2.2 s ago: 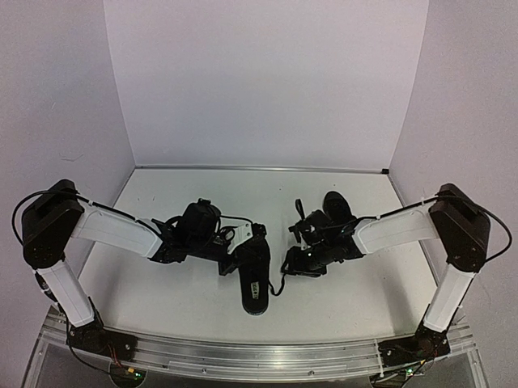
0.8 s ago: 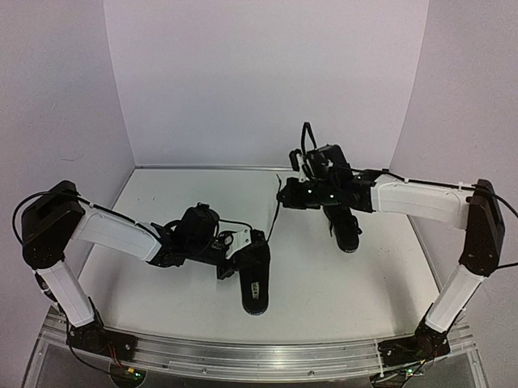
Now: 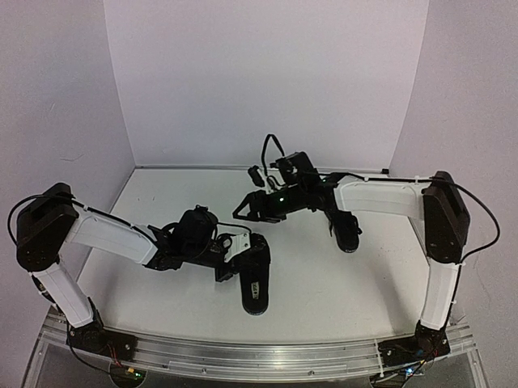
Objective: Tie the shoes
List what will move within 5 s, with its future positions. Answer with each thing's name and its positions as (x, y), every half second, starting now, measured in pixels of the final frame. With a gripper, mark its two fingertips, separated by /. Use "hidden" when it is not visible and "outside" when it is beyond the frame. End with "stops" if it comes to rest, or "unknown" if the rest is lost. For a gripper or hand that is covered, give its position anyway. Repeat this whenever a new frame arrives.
black shoelace: (249, 255) (249, 255) (249, 255) (249, 255) (247, 255) (246, 255) (246, 255) (245, 254) (239, 247) (236, 259) (243, 271)
left gripper: (253, 259)/(253, 262) (253, 259)/(253, 262) (253, 259)/(253, 262) (252, 257)/(252, 260) (228, 224)/(235, 240) (224, 228)/(227, 241) (234, 234)/(235, 245) (235, 239)/(235, 240) (213, 215)/(213, 217) (200, 248)/(199, 250) (224, 296)/(223, 298)
right gripper: (233, 213)/(234, 217) (258, 237)/(259, 240) (256, 250)/(257, 254) stops

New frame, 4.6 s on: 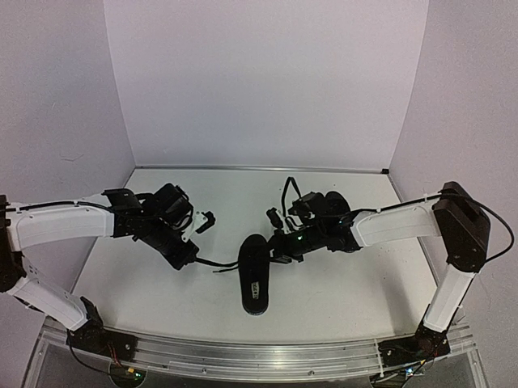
black shoelace: (236, 263) (246, 272) (255, 273) stops
left gripper: (197, 258)/(195, 260) (239, 300)/(237, 303) (293, 304)/(291, 307) (282, 280)/(285, 291) (258, 259)/(262, 271) (226, 252)/(225, 255) (226, 255)/(225, 257) (232, 258)/(231, 262) (243, 261)/(242, 267) (244, 257)/(244, 260) (244, 256)/(244, 258)
right gripper: (259, 255)/(260, 259) (258, 252)/(259, 256) (258, 252)/(259, 256) (257, 251)/(258, 255) (253, 251)/(254, 254) (243, 255)/(244, 258) (233, 259)/(234, 262) (231, 250)/(232, 254) (243, 246)/(244, 250) (248, 250)/(249, 253) (246, 254)/(247, 257)

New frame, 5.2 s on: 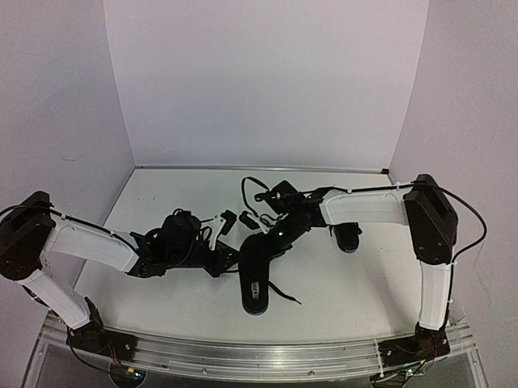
left gripper: (244, 255)/(244, 258) (242, 255)/(242, 258) (240, 255)/(239, 257) (239, 257)/(239, 261) (238, 266)/(241, 275) (243, 269)/(245, 276) (248, 270)/(248, 274) (252, 260)/(252, 264) (255, 259)/(255, 263) stops

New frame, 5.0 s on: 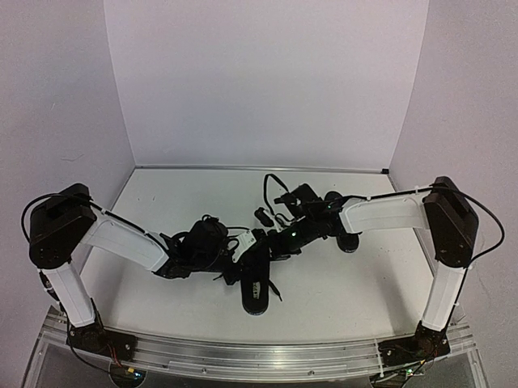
left gripper: (257, 259)/(258, 263) (256, 261)/(257, 265) (256, 262)/(257, 266) (256, 262)/(257, 266) (256, 263)/(257, 267) (256, 263)/(257, 267) (254, 264)/(255, 268) (254, 264)/(255, 268) (250, 262)/(252, 268) (243, 258)/(247, 269) (238, 255)/(244, 270)
right gripper: (254, 256)/(255, 259) (252, 257)/(254, 262) (258, 249)/(261, 256) (266, 250)/(269, 255) (263, 255)/(266, 260) (258, 257)/(261, 262) (256, 260)/(259, 265) (256, 261)/(258, 266) (260, 260)/(261, 265) (263, 257)/(265, 261) (264, 257)/(266, 261)

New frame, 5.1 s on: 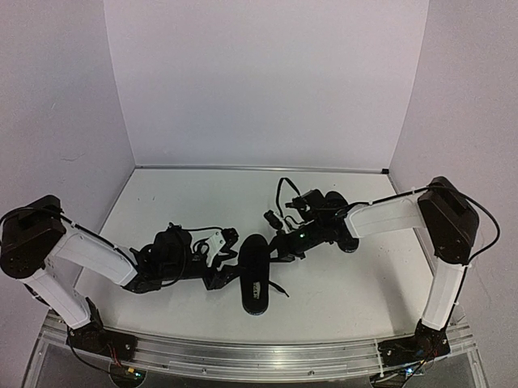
left gripper: (237, 254)/(244, 270) (252, 258)/(255, 263) (257, 262)/(258, 265) (266, 277)/(267, 279) (273, 286)/(275, 289) (270, 277)/(278, 286) (250, 241)/(260, 265) (255, 248)/(250, 261) (260, 250)/(251, 260) (245, 242)/(240, 250) (242, 245)/(239, 249)
right gripper: (265, 257)/(266, 261) (265, 257)/(266, 261) (260, 250)/(261, 254) (253, 253)/(255, 257) (245, 248)/(246, 252) (244, 241)/(246, 245) (261, 217)/(262, 221) (279, 259)/(281, 262) (270, 263)/(272, 268) (258, 250)/(261, 259) (250, 258)/(255, 266)

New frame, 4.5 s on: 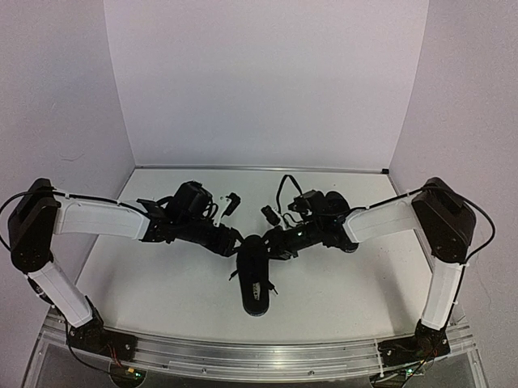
left gripper: (244, 242)/(239, 250) (242, 245)/(239, 249) (245, 247)/(244, 250) (252, 248)/(250, 252) (254, 249)/(252, 253) (252, 251)/(250, 255) (245, 254)/(244, 259) (248, 253)/(248, 258) (254, 251)/(253, 255) stops
right gripper: (257, 249)/(261, 258) (249, 259)/(254, 267) (248, 259)/(254, 267) (250, 257)/(254, 265) (249, 258)/(253, 266) (248, 260)/(252, 267) (248, 262)/(251, 267) (247, 263)/(250, 268) (247, 264)/(249, 268) (256, 263)/(258, 267) (268, 273)/(270, 276)

